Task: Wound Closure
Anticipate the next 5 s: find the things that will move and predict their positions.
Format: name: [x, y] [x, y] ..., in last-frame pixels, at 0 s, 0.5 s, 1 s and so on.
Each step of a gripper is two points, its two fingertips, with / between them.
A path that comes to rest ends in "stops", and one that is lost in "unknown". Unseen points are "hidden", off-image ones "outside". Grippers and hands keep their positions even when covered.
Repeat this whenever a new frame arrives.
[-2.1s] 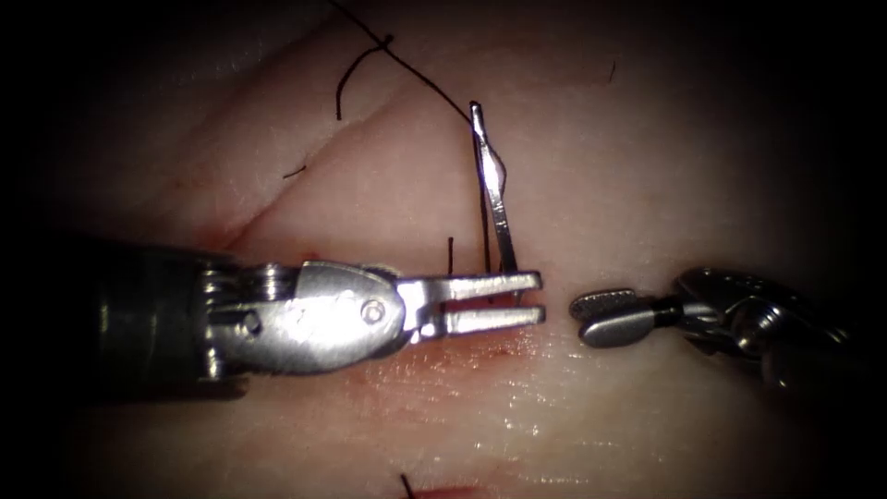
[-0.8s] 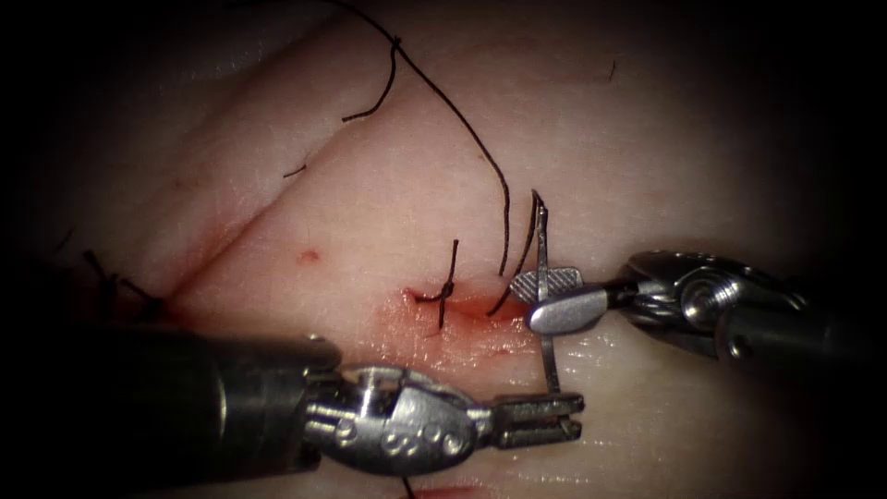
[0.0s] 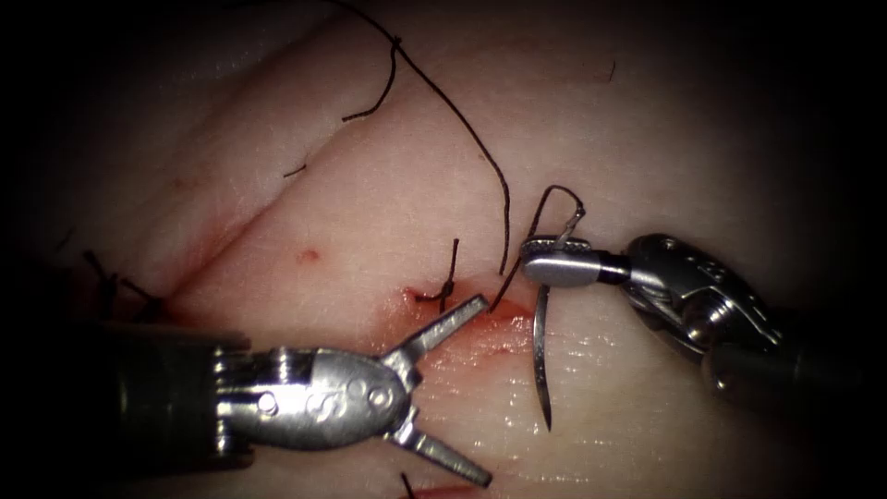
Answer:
curved metal suture needle: [543, 312] [536, 328] [533, 337] [516, 314] [496, 283] [491, 276] [490, 282] [489, 287] stops
black suture thread: [485, 148] [486, 152] [459, 164] [461, 167] [473, 169] [470, 175] [458, 177] [445, 180] [433, 185] [423, 190] [421, 194]
left gripper: [482, 301]/[488, 480] [478, 345]/[478, 358] [482, 304]/[482, 311] [480, 302]/[479, 310] [475, 311]/[472, 322] [475, 310]/[471, 335] [480, 304]/[480, 331] [480, 319]/[483, 341] [474, 350]/[477, 365] [470, 375]/[473, 386] [473, 380]/[475, 391]
right gripper: [524, 248]/[525, 269] [520, 256]/[523, 277] [516, 263]/[518, 286] [508, 239]/[506, 264] [498, 207]/[493, 235] [494, 201]/[487, 228] [489, 213]/[480, 238] [484, 220]/[475, 244] [480, 219]/[473, 243] [475, 218]/[470, 241] [466, 217]/[462, 241]

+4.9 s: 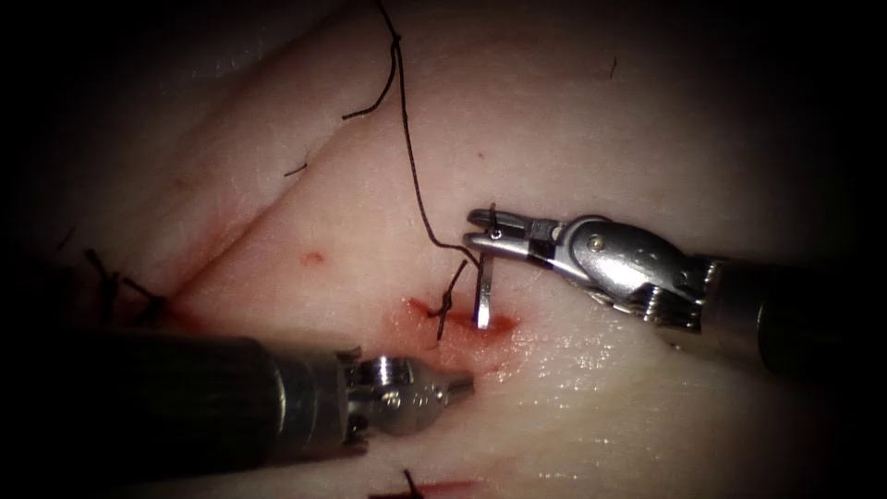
curved metal suture needle: [485, 291] [484, 292] [485, 291] [489, 286] [489, 296] [492, 309] [496, 334] [490, 343] [493, 307] [492, 298] [489, 297]
black suture thread: [420, 194] [425, 194] [410, 201] [422, 203] [373, 225] [333, 237] [449, 223] [530, 257] [429, 285] [431, 312] [459, 338]
left gripper: [473, 378]/[474, 390] [475, 385]/[477, 395] [478, 394]/[478, 402] [477, 397]/[477, 405] [476, 406]/[476, 414] [475, 416]/[475, 422] [471, 413]/[471, 420] [468, 387]/[469, 404] [475, 343]/[478, 384] [498, 337]/[499, 374] [524, 340]/[524, 366]
right gripper: [467, 216]/[463, 240] [460, 222]/[459, 244] [460, 223]/[459, 244] [464, 228]/[463, 245] [462, 250]/[462, 263] [462, 275]/[462, 283] [466, 303]/[467, 310] [475, 296]/[481, 303] [517, 206]/[533, 216] [527, 194]/[545, 204] [529, 201]/[546, 211]

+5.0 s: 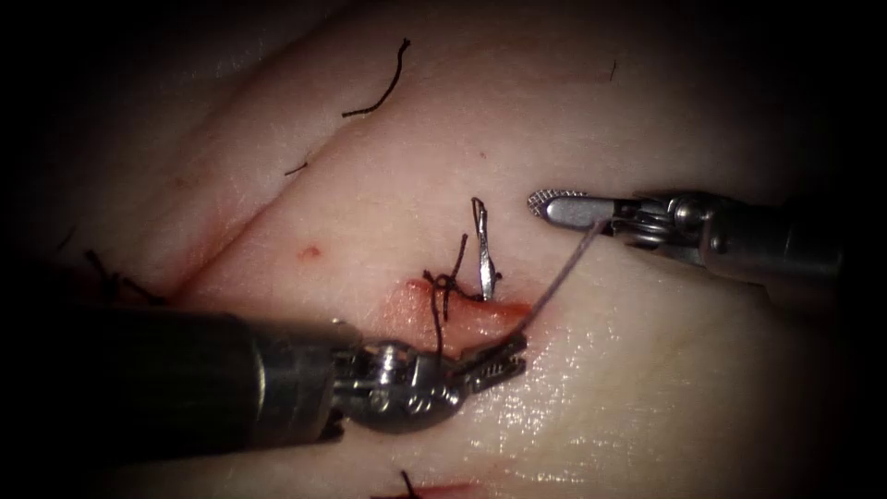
curved metal suture needle: [489, 297] [506, 345] [530, 446] [527, 432] [483, 388] [411, 345] [340, 302] [328, 300] [318, 287] [256, 245] [138, 201]
black suture thread: [459, 338] [519, 339] [491, 353] [422, 262] [422, 231] [450, 234] [477, 238] [482, 243] [474, 258] [426, 308] [383, 292]
left gripper: [524, 340]/[524, 366] [540, 389]/[542, 418] [554, 479]/[553, 497] [544, 493]/[544, 497] [502, 477]/[505, 490] [438, 447]/[446, 474] [373, 418]/[386, 459] [352, 417]/[366, 460] [329, 397]/[343, 437] [263, 325]/[279, 355] [148, 263]/[168, 286]
right gripper: [529, 201]/[546, 211] [547, 192]/[559, 225] [559, 208]/[560, 234] [552, 240]/[553, 271] [538, 264]/[538, 304] [523, 281]/[520, 327] [508, 299]/[503, 350] [486, 311]/[483, 342] [474, 333]/[473, 345] [458, 408]/[457, 422] [465, 385]/[454, 447]

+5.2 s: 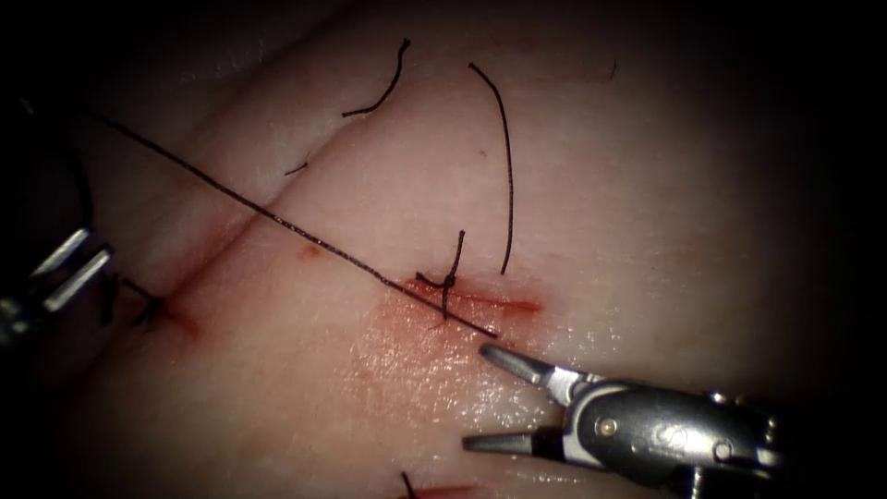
curved metal suture needle: [76, 175] [115, 190] [174, 213] [218, 230] [230, 235] [232, 238] [237, 243] [241, 247] [243, 248] [244, 251] [244, 276]
black suture thread: [369, 269] [366, 265] [369, 282] [366, 334] [363, 362] [363, 363] [365, 361] [366, 360] [366, 360] [366, 358] [382, 364]
left gripper: [87, 233]/[109, 252] [128, 256]/[150, 277] [187, 282]/[207, 304] [231, 299]/[250, 322] [244, 304]/[262, 328] [248, 307]/[264, 330] [252, 310]/[269, 333] [255, 312]/[273, 335] [256, 313]/[274, 337] [258, 315]/[276, 337] [257, 338]/[273, 361]
right gripper: [481, 349]/[464, 444] [486, 318]/[465, 402] [483, 343]/[471, 384] [460, 435]/[458, 449] [474, 444]/[469, 492] [515, 375]/[501, 462] [537, 267]/[514, 325] [541, 190]/[509, 222] [486, 222]/[484, 229] [496, 208]/[493, 216] [517, 180]/[499, 213]

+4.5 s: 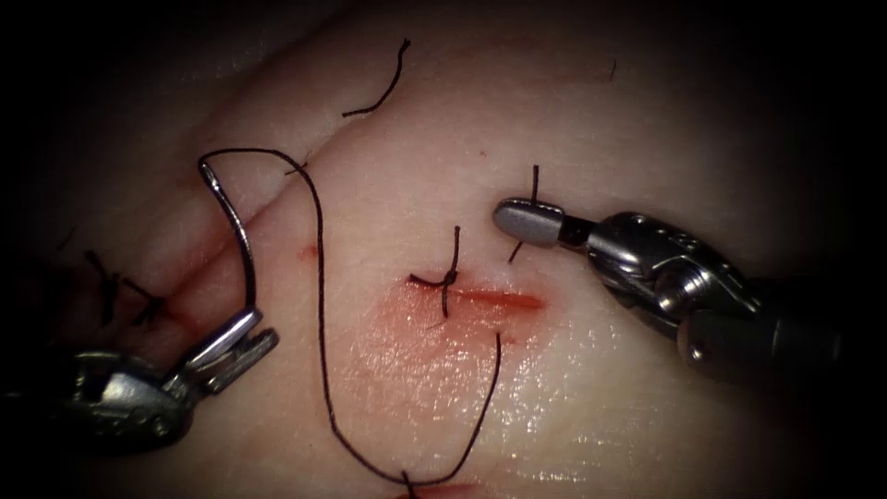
curved metal suture needle: [244, 251] [244, 276] [251, 349] [248, 367] [248, 367] [250, 362] [253, 361] [259, 365] [249, 387] [335, 392] [389, 387]
black suture thread: [366, 358] [382, 364] [399, 371] [399, 370] [399, 370] [399, 367] [400, 362] [402, 357] [422, 362] [476, 348] [496, 340]
left gripper: [258, 315]/[276, 337] [257, 338]/[273, 361] [229, 356]/[269, 431] outside [194, 231]/[245, 373] [248, 208]/[281, 329] [286, 202]/[303, 286] [301, 221]/[306, 246] [322, 208]/[326, 227] [421, 188]/[425, 209] [456, 191]/[462, 211]
right gripper: [496, 208]/[493, 216] [517, 180]/[499, 213] [534, 152]/[503, 207] [560, 144]/[532, 201] [567, 165]/[538, 231] [584, 156]/[556, 231] [595, 153]/[567, 233] [595, 158]/[567, 241] [578, 238]/[569, 267] [489, 291]/[486, 305] [432, 291]/[428, 308]

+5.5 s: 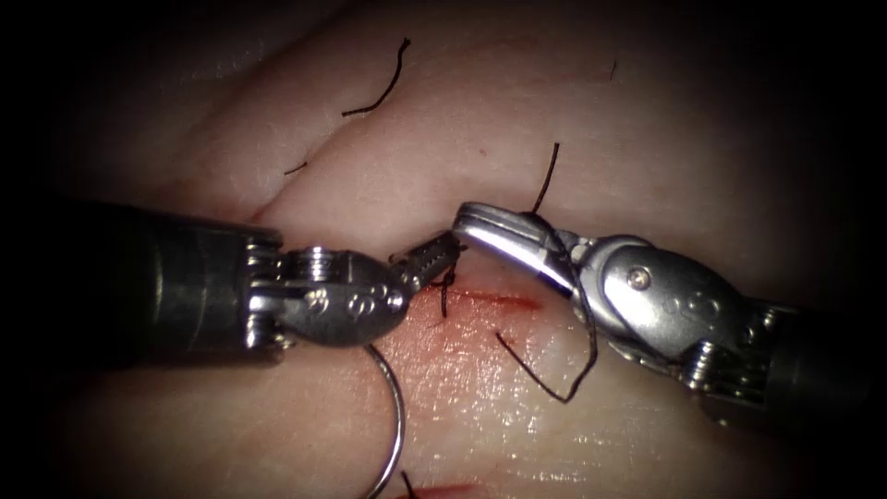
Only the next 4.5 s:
curved metal suture needle: [394, 426] [399, 474] [375, 443] [363, 404] [359, 359] [352, 376] [337, 418] [334, 457] [352, 446] [374, 423]
black suture thread: [547, 291] [550, 281] [528, 283] [517, 282] [513, 277] [517, 273] [527, 274] [533, 269] [536, 263] [540, 258]
left gripper: [455, 234]/[463, 251] [466, 302]/[474, 320] [456, 238]/[464, 259] [465, 200]/[470, 222] [486, 179]/[486, 201] [487, 220]/[488, 240] [475, 264]/[478, 280] [480, 306]/[483, 324] [493, 289]/[496, 307] [506, 256]/[510, 274]
right gripper: [462, 209]/[455, 229] [485, 165]/[466, 198] [483, 176]/[450, 244] [464, 214]/[438, 280] [432, 272]/[430, 309] [436, 252]/[440, 318] [459, 226]/[451, 299] [489, 209]/[472, 264] [517, 198]/[491, 246] [545, 187]/[509, 233]

